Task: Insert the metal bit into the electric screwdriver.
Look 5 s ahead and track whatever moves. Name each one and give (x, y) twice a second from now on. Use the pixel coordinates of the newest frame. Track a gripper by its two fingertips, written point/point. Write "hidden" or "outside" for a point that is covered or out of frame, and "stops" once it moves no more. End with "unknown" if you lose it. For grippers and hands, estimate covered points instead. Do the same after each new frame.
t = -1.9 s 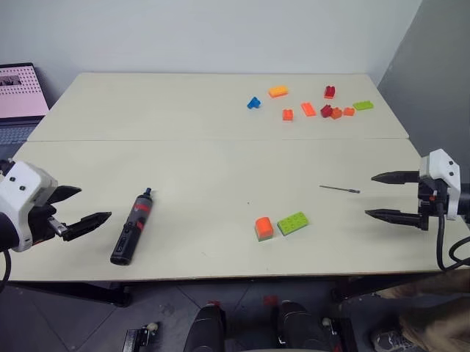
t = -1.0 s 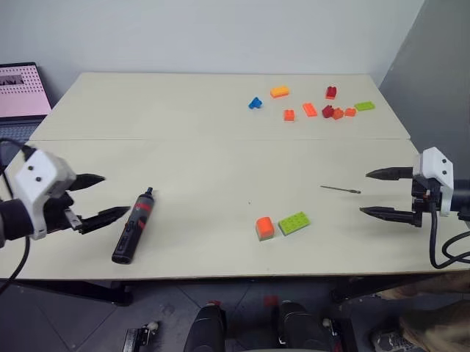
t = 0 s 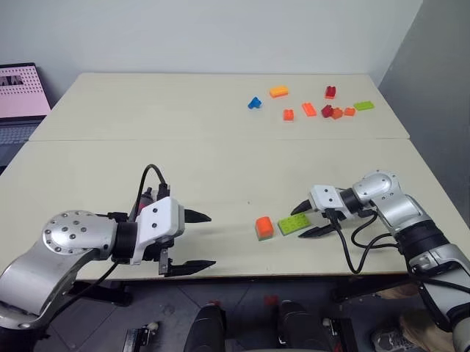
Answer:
thin metal bit: hidden (342, 189) (338, 187) (335, 187) hidden (338, 188) hidden (332, 185) stops
lime green and blue block: (293, 224) (326, 192) (382, 181) (392, 179) (394, 180) (395, 180) (397, 182) (392, 179) (389, 177) stops
orange and green block: (264, 229) (265, 228) (262, 227) (261, 228) (262, 228) (263, 228) (291, 198) (357, 171) (381, 156) (357, 157) (338, 165)
left gripper: (211, 219)/(216, 262) (234, 205)/(242, 247) (256, 192)/(264, 235) (248, 196)/(257, 237) (229, 214)/(235, 255) (221, 221)/(226, 263) (235, 209)/(242, 251) (256, 199)/(265, 241) (267, 195)/(276, 237) (258, 191)/(270, 230) (211, 173)/(233, 200)
right gripper: (291, 214)/(298, 236) (328, 186)/(326, 201) (381, 179)/(378, 189) (390, 172)/(382, 174) (310, 192)/(310, 215) (264, 211)/(268, 235) (292, 188)/(289, 203) (362, 164)/(353, 173) (390, 150)/(378, 155) (380, 147)/(362, 156) (362, 149)/(340, 170)

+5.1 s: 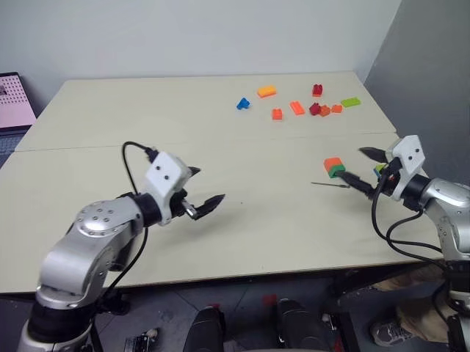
black electric screwdriver: (125, 232) (127, 229) (127, 229) (127, 229) (127, 229) (127, 229) (209, 196) (254, 180) (244, 184) (233, 188) (234, 190)
left gripper: (201, 169)/(225, 194) (129, 199)/(137, 197) (132, 205)/(142, 199) (136, 201)/(147, 198) (138, 198)/(149, 199) (140, 197)/(151, 199) (221, 163)/(234, 169) (263, 150)/(277, 158) (247, 155)/(261, 165) (230, 161)/(245, 171) (235, 163)/(248, 175)
right gripper: (358, 149)/(336, 172) (287, 172)/(288, 210) (269, 178)/(279, 219) (274, 177)/(284, 220) (277, 178)/(286, 221) (281, 180)/(289, 223) (301, 172)/(300, 212) (313, 165)/(305, 204) (315, 166)/(308, 204) (318, 167)/(311, 204) (333, 168)/(331, 199)

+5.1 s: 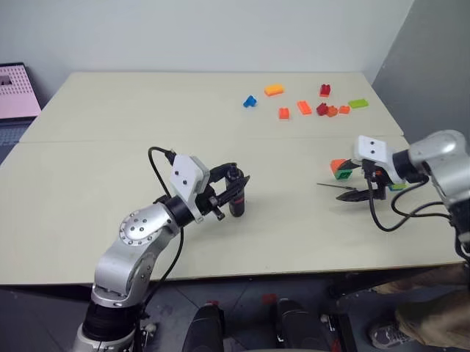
black electric screwdriver: (235, 190) (238, 191) (238, 191) (239, 191) (254, 182) (260, 177) (257, 164) (252, 161) stops
thin metal bit: (338, 186) (339, 188) (338, 187) (331, 185) (315, 148) (301, 120) (281, 94) (264, 83) (252, 91) (248, 101) (248, 102)
left gripper: (236, 164)/(250, 176) (240, 164)/(253, 177) (240, 165)/(254, 178) (242, 165)/(256, 178) (254, 153)/(270, 165) (261, 148)/(277, 160) (255, 136)/(271, 145) (250, 135)/(266, 142) (246, 135)/(262, 142) stops
right gripper: (337, 169)/(336, 198) (337, 184)/(339, 210) (337, 185)/(336, 197) (330, 183)/(330, 186) (314, 148)/(313, 152) (299, 122)/(298, 126) (279, 96)/(277, 99) (262, 85)/(260, 89) (251, 93)/(249, 96) (247, 103)/(245, 107) (247, 104)/(245, 108)

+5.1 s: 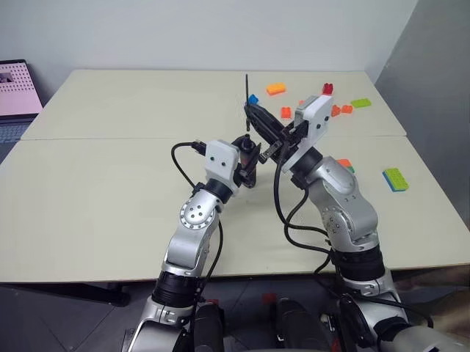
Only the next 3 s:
black electric screwdriver: (248, 161) (248, 161) (248, 161) (249, 161) (227, 151) (200, 152) (211, 180)
thin metal bit: (248, 103) (246, 113) (244, 117) (245, 118) (241, 116) (242, 142) (261, 194)
left gripper: (245, 136)/(261, 143) (245, 136)/(261, 143) (245, 136)/(260, 143) (245, 136)/(260, 143) (227, 131)/(240, 139) (209, 146)/(216, 156) (227, 182)/(228, 194)
right gripper: (247, 104)/(245, 108) (245, 112)/(243, 116) (244, 117)/(242, 120) (259, 116)/(247, 125) (288, 120)/(271, 137) (313, 151)/(302, 175) (308, 190)/(305, 216)

